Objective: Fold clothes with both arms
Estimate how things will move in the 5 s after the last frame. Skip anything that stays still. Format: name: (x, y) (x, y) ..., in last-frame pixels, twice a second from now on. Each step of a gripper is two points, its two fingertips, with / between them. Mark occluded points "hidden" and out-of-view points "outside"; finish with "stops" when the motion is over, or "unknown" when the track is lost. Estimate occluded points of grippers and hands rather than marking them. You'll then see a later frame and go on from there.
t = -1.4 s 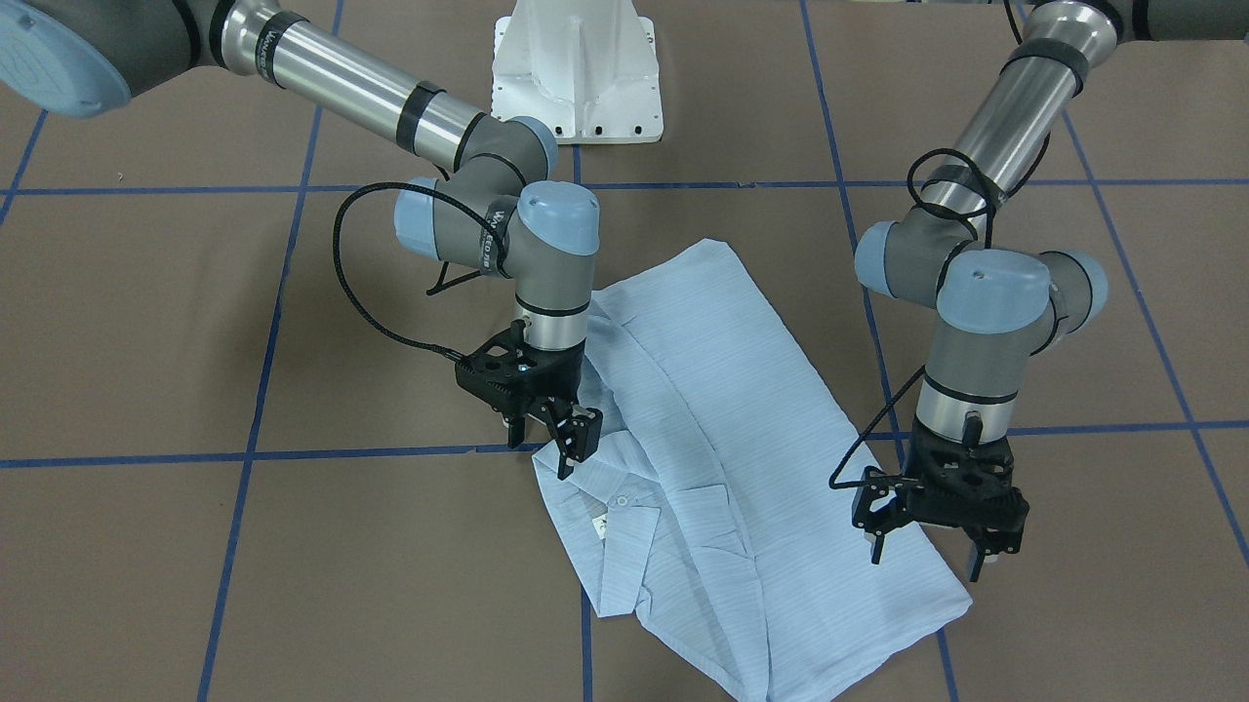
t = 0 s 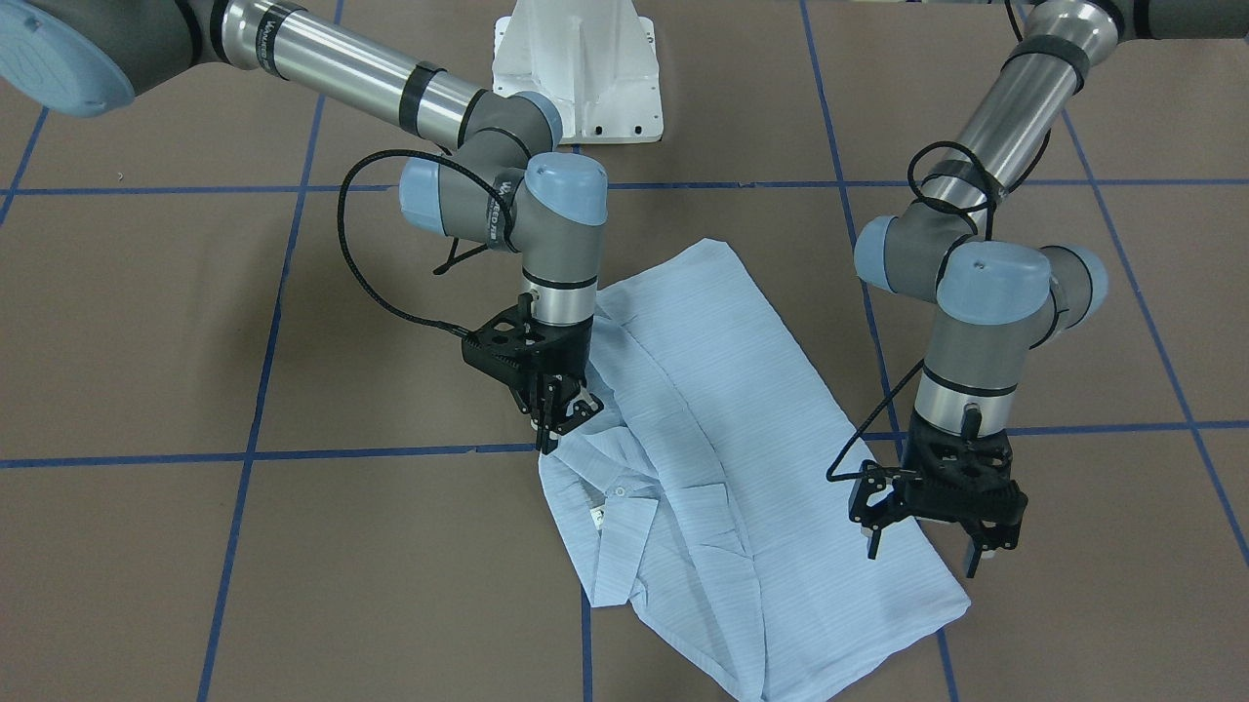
light blue shirt: (732, 486) (689, 470) (646, 454) (615, 443) stops
robot's left gripper: (964, 572)/(875, 554) (962, 571)/(873, 553) (957, 555)/(870, 535) (944, 534)/(859, 511) stops
robot's right gripper: (548, 452)/(547, 451) (492, 384)/(491, 383) (443, 361)/(441, 360) (432, 369)/(390, 357) (484, 376)/(409, 360) (581, 417)/(509, 401) (619, 399)/(552, 385) (609, 398)/(545, 388) (598, 394)/(535, 386) stops

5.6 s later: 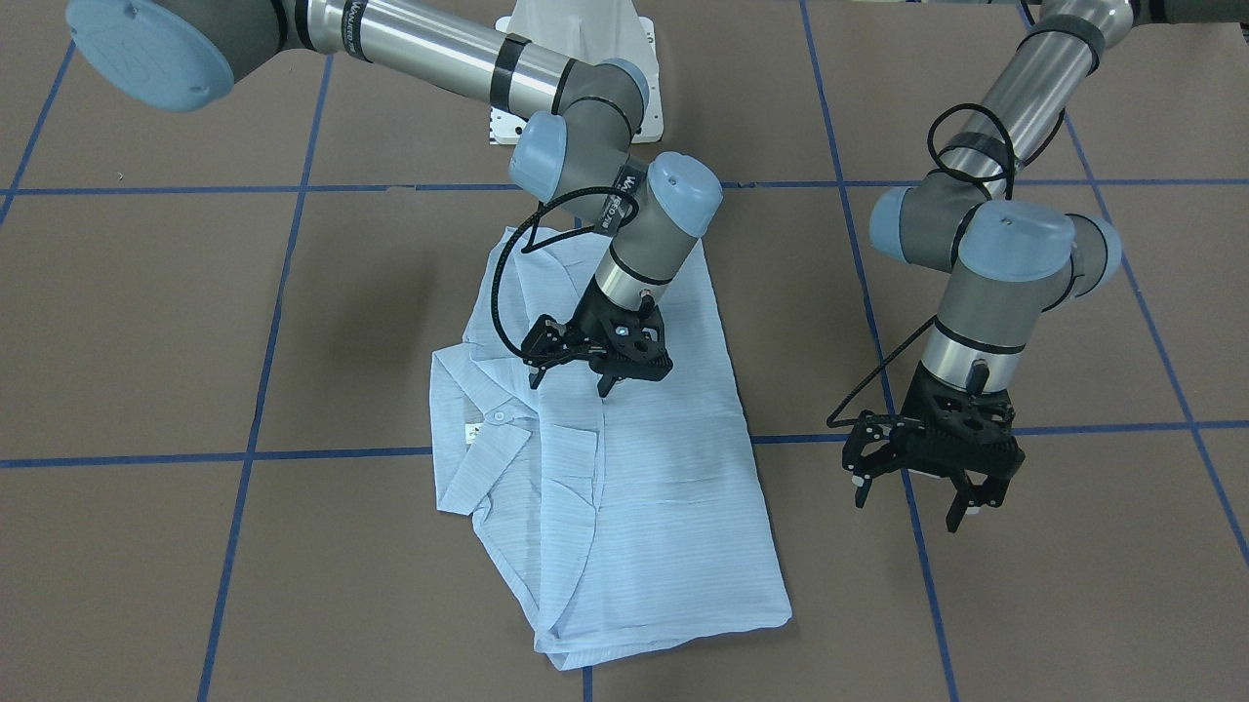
robot's right gripper: (597, 393)/(534, 386) (599, 395)/(536, 389) (594, 395)/(531, 389) (573, 382)/(510, 375) (552, 386)/(488, 378) (571, 332)/(502, 330) (585, 283)/(539, 288) (566, 268)/(540, 276) (559, 261)/(540, 268) (558, 257)/(541, 263) (545, 266)/(545, 266)

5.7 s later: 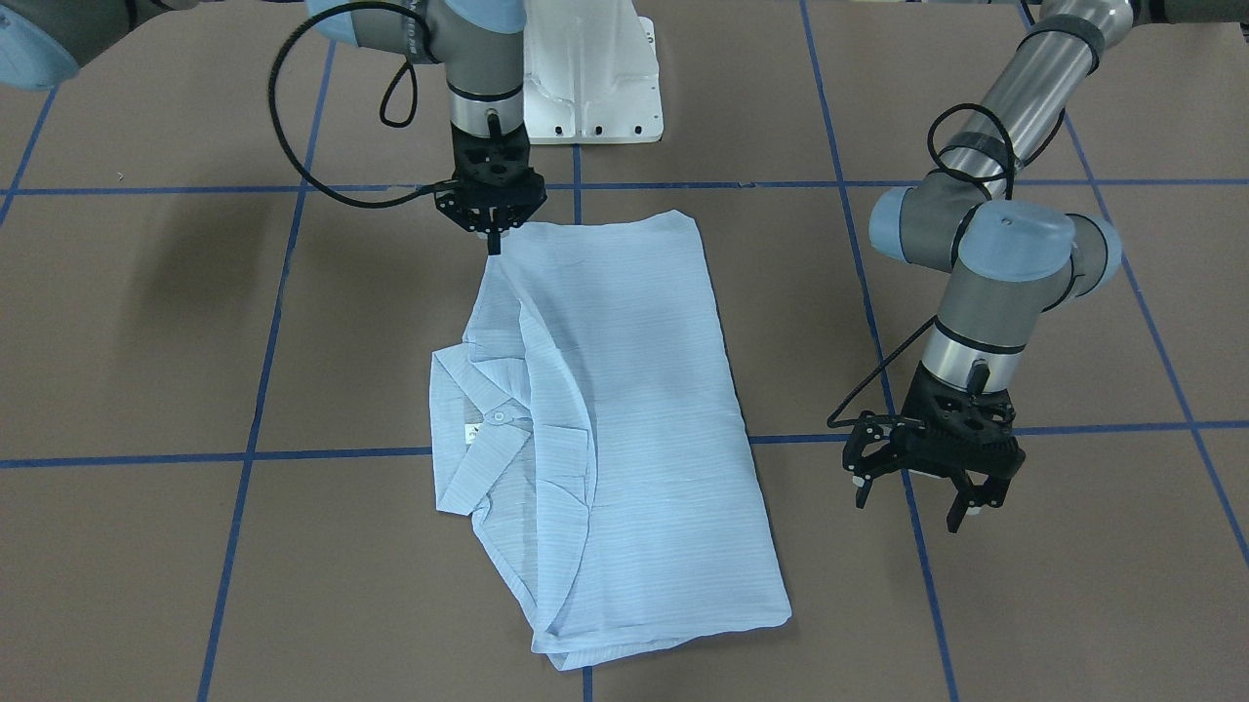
robot's left gripper: (946, 527)/(862, 504) (946, 527)/(862, 504) (909, 470)/(830, 442) (819, 330)/(754, 305) (749, 263)/(691, 252) (714, 237)/(672, 230) (703, 233)/(668, 227) (687, 232)/(669, 229) (681, 233)/(676, 231) stops
robot's right gripper: (462, 244)/(462, 244) (459, 249)/(447, 247) (492, 264)/(425, 260) (449, 276)/(382, 279) (433, 280)/(367, 284) (434, 281)/(367, 285) (433, 282)/(367, 286) (434, 284)/(368, 287) (433, 287)/(367, 289) (455, 277)/(406, 263) (513, 248)/(484, 230)

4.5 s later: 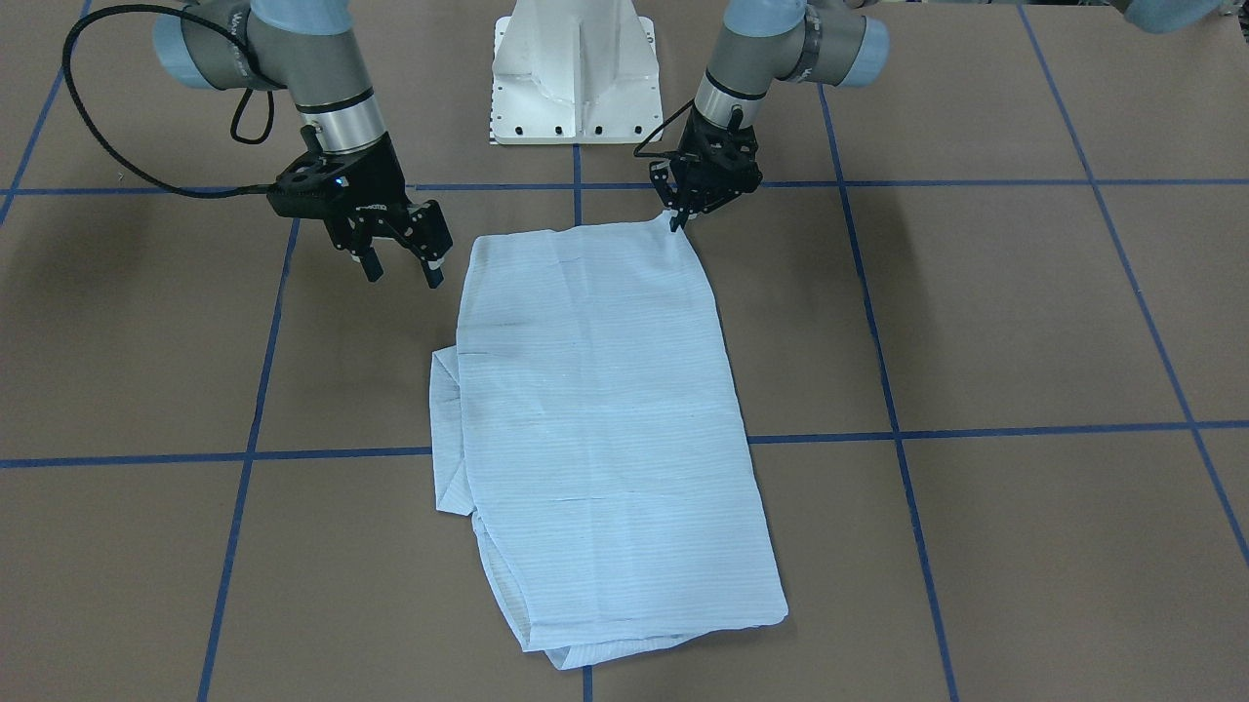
light blue shirt: (609, 441) (609, 441) (609, 441) (609, 441) (609, 440) (608, 434) (600, 386) (592, 338) (594, 343) (601, 375) (607, 405)
robot's left gripper: (673, 231)/(673, 231) (673, 230)/(672, 230) (672, 229)/(672, 229) (671, 229)/(671, 229) (671, 229)/(671, 228) (664, 216)/(664, 216) (662, 133)/(661, 133) (665, 110)/(664, 110) (711, 233)/(711, 233) (721, 356)/(720, 355) (730, 449)/(730, 449)
robot's right gripper: (454, 278)/(404, 264) (512, 248)/(484, 230) (532, 257)/(504, 237) (544, 266)/(518, 247) (534, 263)/(531, 261) (531, 256)/(530, 255) (519, 179)/(519, 178) (520, 147)/(520, 146) (541, 228)/(540, 227) (593, 392)/(592, 392) (591, 461)/(590, 461)

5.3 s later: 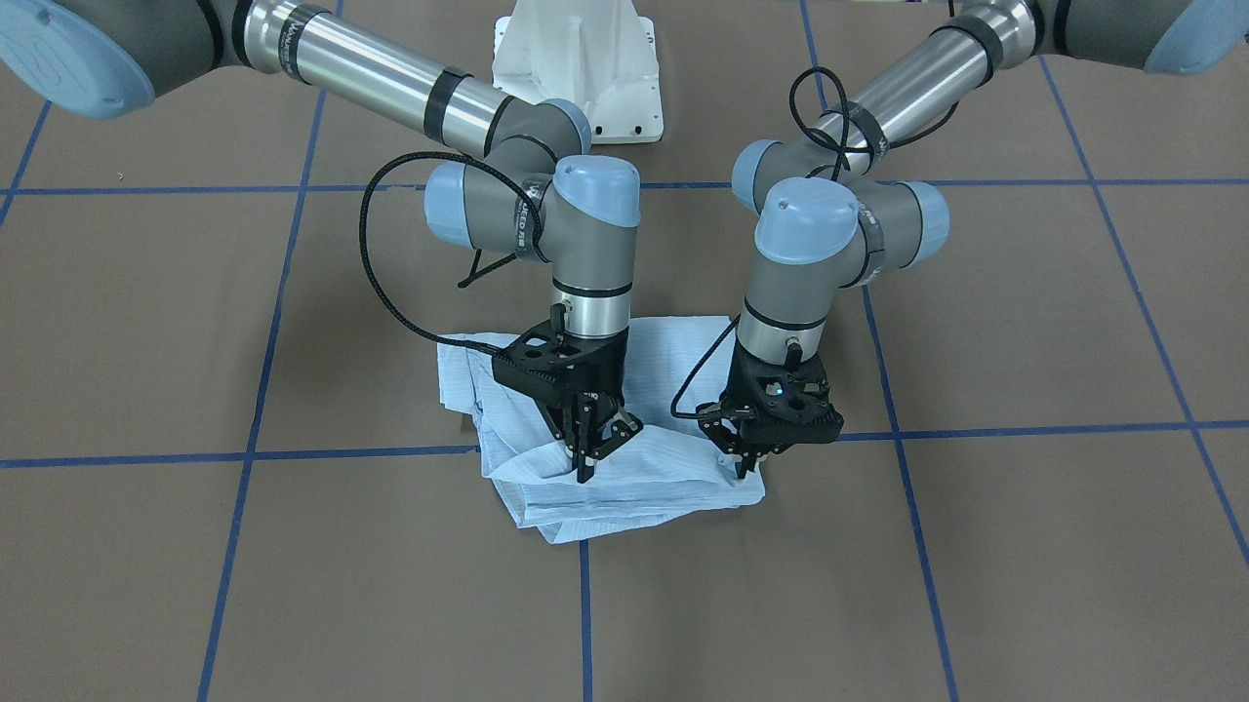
robot's left gripper: (743, 472)/(743, 472) (748, 483)/(748, 483) (774, 479)/(722, 473) (760, 446)/(689, 436) (768, 487)/(696, 483) (837, 569)/(758, 574) (836, 570)/(755, 565) (863, 530)/(782, 512) (863, 506)/(781, 485) (858, 488)/(775, 464) (855, 472)/(774, 448)
robot's right gripper: (582, 478)/(582, 477) (582, 487)/(578, 486) (593, 500)/(529, 483) (527, 476)/(450, 466) (522, 469)/(445, 460) (529, 463)/(453, 455) (541, 458)/(466, 450) (537, 450)/(463, 440) (515, 363)/(444, 356) (535, 322)/(470, 320) (519, 340)/(452, 339)

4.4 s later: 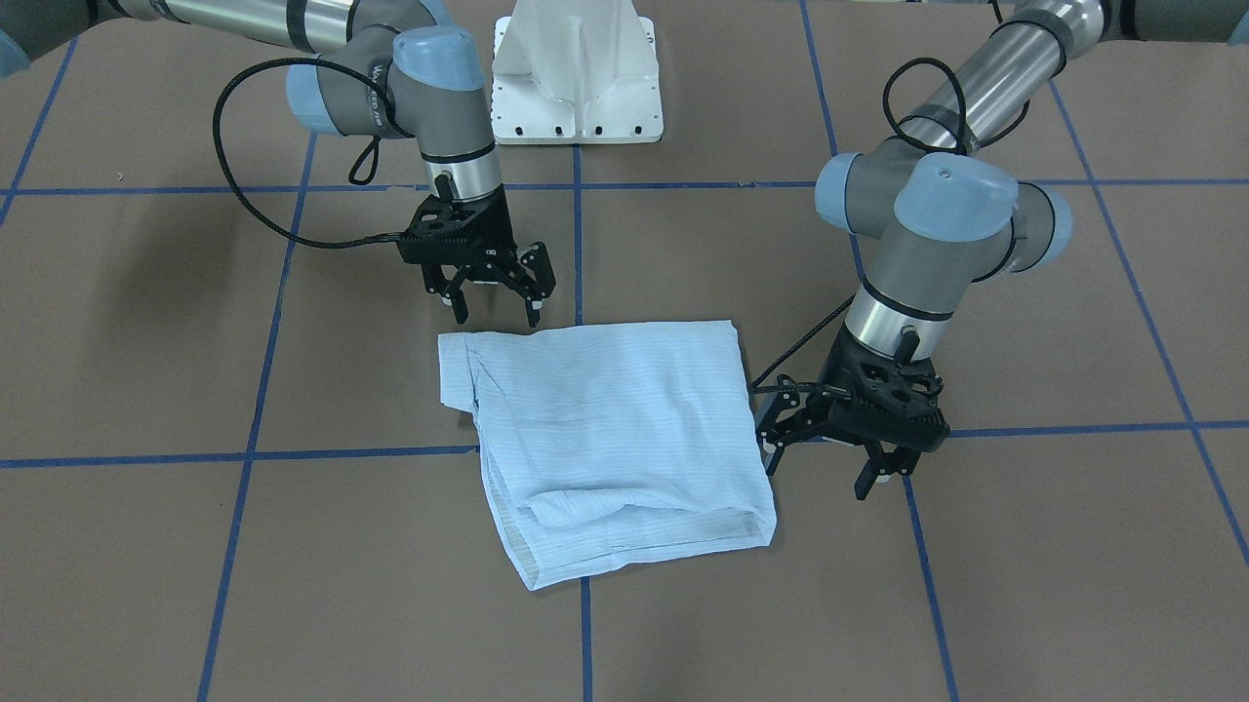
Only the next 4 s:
robot's left gripper: (855, 494)/(773, 471) (857, 475)/(775, 451) (855, 466)/(773, 443) (854, 465)/(773, 441) (855, 464)/(775, 440) (880, 424)/(802, 400) (1035, 367)/(951, 336) outside/(1194, 295) outside
robot's right gripper: (532, 327)/(465, 323) (524, 334)/(457, 333) (514, 352)/(447, 349) (515, 353)/(450, 350) (522, 353)/(456, 350) (461, 354)/(383, 350) (172, 378)/(68, 389) outside outside

